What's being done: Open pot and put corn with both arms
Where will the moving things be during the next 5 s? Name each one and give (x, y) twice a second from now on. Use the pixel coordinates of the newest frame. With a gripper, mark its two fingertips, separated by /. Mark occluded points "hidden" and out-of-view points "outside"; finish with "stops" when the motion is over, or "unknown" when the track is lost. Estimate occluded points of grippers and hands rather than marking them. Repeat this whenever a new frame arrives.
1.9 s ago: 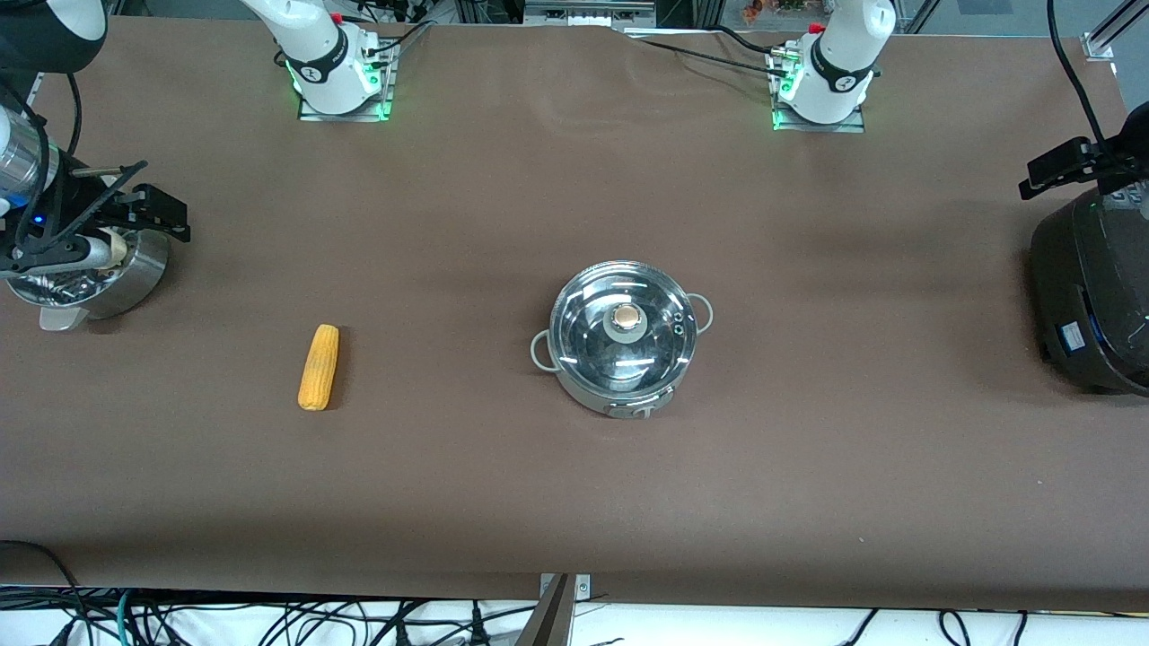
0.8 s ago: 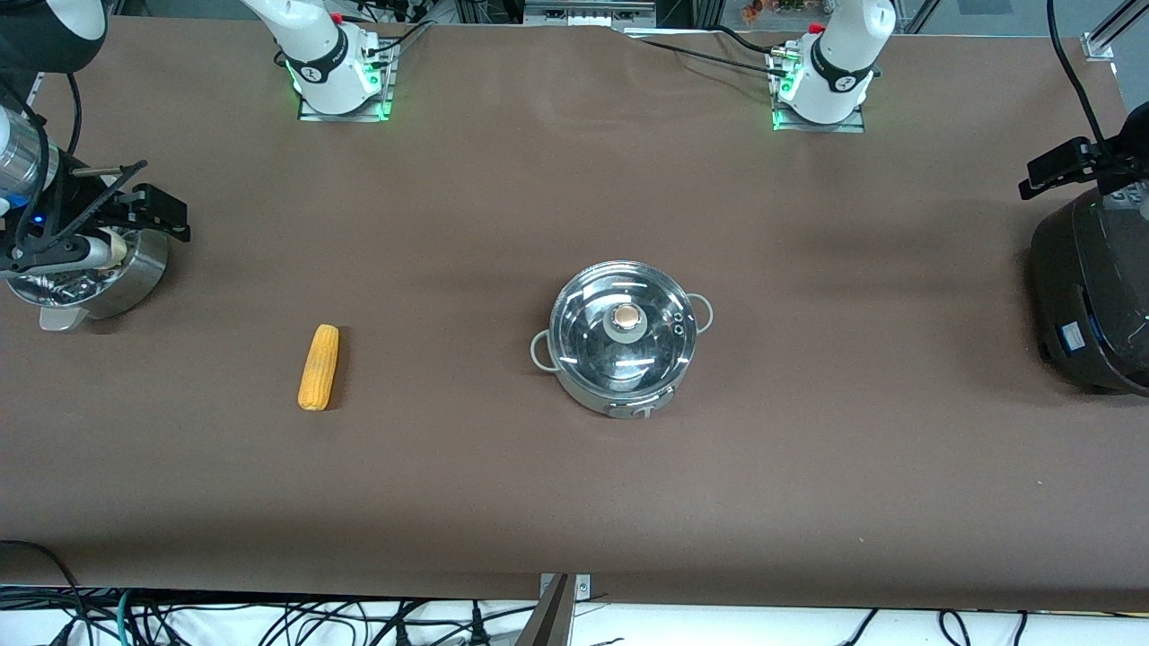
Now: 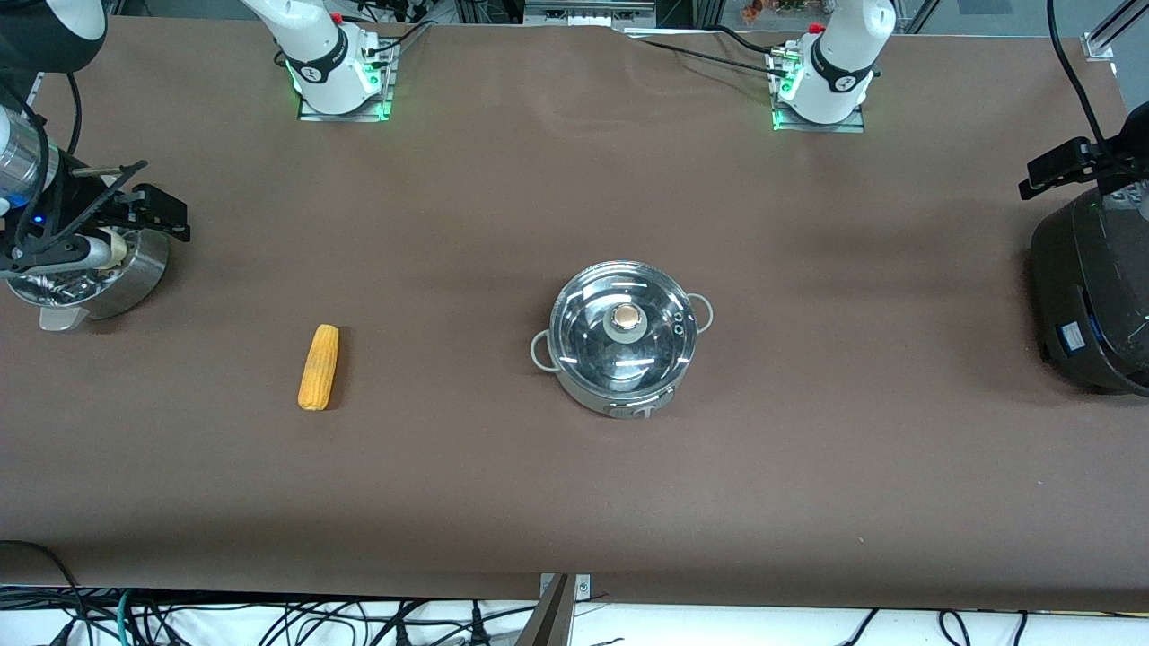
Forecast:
yellow corn cob: (318, 366) (318, 366) (318, 366) (318, 366) (318, 366) (318, 366) (318, 366) (320, 366) (320, 360) (315, 346) (393, 335)
glass pot lid with knob: (623, 328) (623, 328) (623, 328) (623, 328) (623, 328) (623, 328) (623, 328) (623, 328) (658, 332) (747, 341) (784, 339)
robot's left gripper: (1024, 191)/(1097, 187) (1025, 191)/(1098, 187) (990, 221)/(1058, 218) (910, 227)/(973, 223) (746, 279)/(805, 269) (637, 315)/(693, 306) (602, 323)/(655, 313) (605, 326)/(649, 317) (613, 327)/(641, 321) (721, 343)/(753, 339) (838, 313)/(868, 316)
robot's right gripper: (111, 243)/(184, 235) (111, 243)/(184, 235) (110, 243)/(183, 235) (128, 260)/(197, 252) (194, 332)/(254, 323) (274, 377)/(325, 372) (290, 390)/(338, 386) (308, 390)/(342, 387) (315, 384)/(337, 382) (302, 373)/(323, 371) (418, 342)/(439, 343)

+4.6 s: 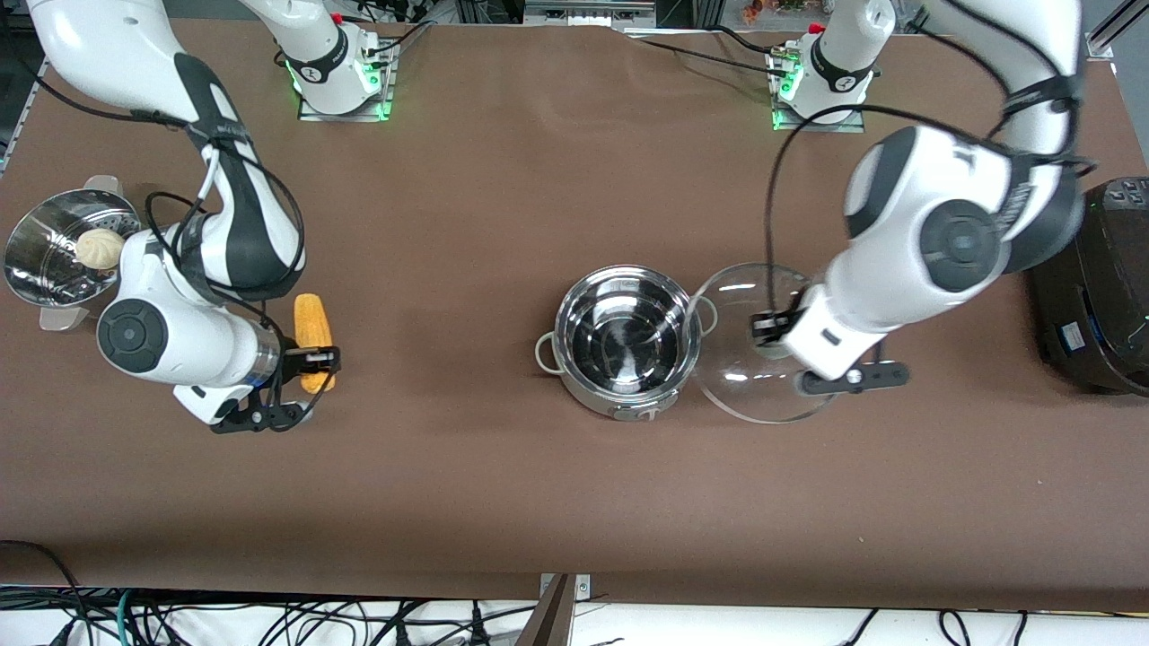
yellow corn cob: (314, 343) (415, 333) (516, 323) (610, 315) (612, 325) (610, 336) (605, 340) (601, 344) stops
glass pot lid with knob: (767, 343) (789, 338) (812, 333) (833, 328) stops
robot's left gripper: (758, 338)/(790, 335) (849, 319)/(878, 322) (833, 332)/(858, 335) (832, 325)/(857, 327) (832, 318)/(875, 322) (894, 268)/(951, 275) (961, 214)/(1031, 222) (1011, 187)/(1087, 192) stops
robot's right gripper: (311, 369)/(331, 366) (452, 335)/(474, 337) (558, 342)/(580, 345) (597, 338)/(617, 340) (603, 347)/(623, 349) (593, 351)/(626, 352) (570, 345)/(623, 345) (395, 348)/(459, 337) (228, 310)/(299, 304) (122, 285)/(190, 285) (69, 207)/(138, 213)

